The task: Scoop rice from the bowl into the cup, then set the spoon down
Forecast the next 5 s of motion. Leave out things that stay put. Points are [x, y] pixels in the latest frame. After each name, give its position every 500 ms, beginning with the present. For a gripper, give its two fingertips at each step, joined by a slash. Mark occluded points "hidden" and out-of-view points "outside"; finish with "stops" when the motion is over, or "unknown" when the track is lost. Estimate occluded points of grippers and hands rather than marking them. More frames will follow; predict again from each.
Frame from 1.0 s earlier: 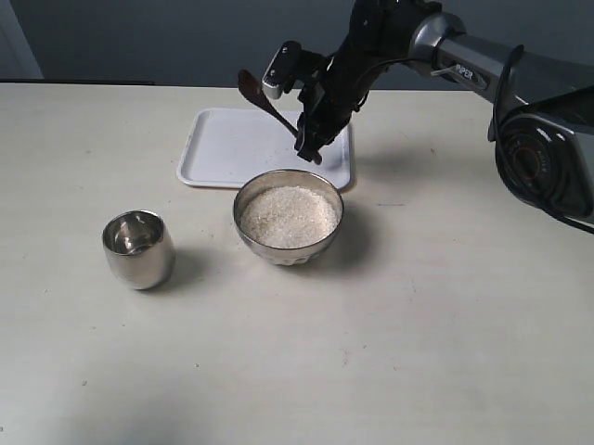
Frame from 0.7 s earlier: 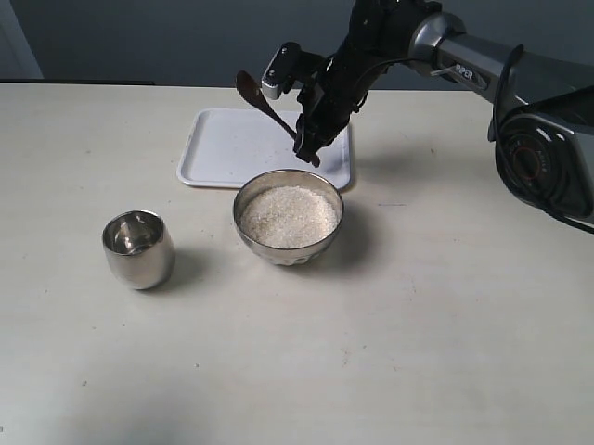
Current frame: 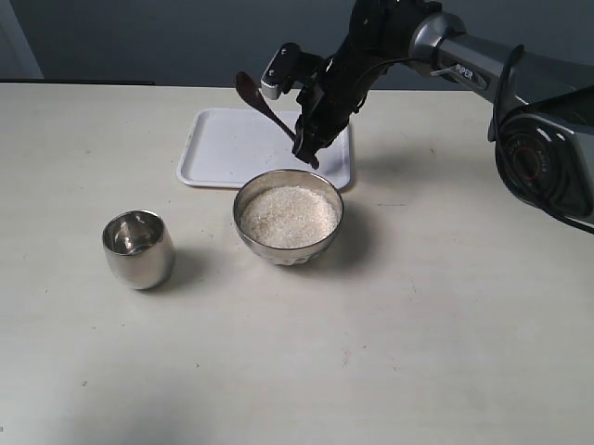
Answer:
dark red wooden spoon: [273, 116] [271, 117] [271, 118] [268, 115] [251, 152] stops
robot's right gripper: [296, 154]/[300, 145] [293, 156]/[297, 148] [293, 158]/[297, 150] [287, 158]/[294, 149] [292, 161]/[312, 138] [347, 77]/[347, 77] outside [562, 154]/[562, 154] [565, 172]/[565, 172] outside outside

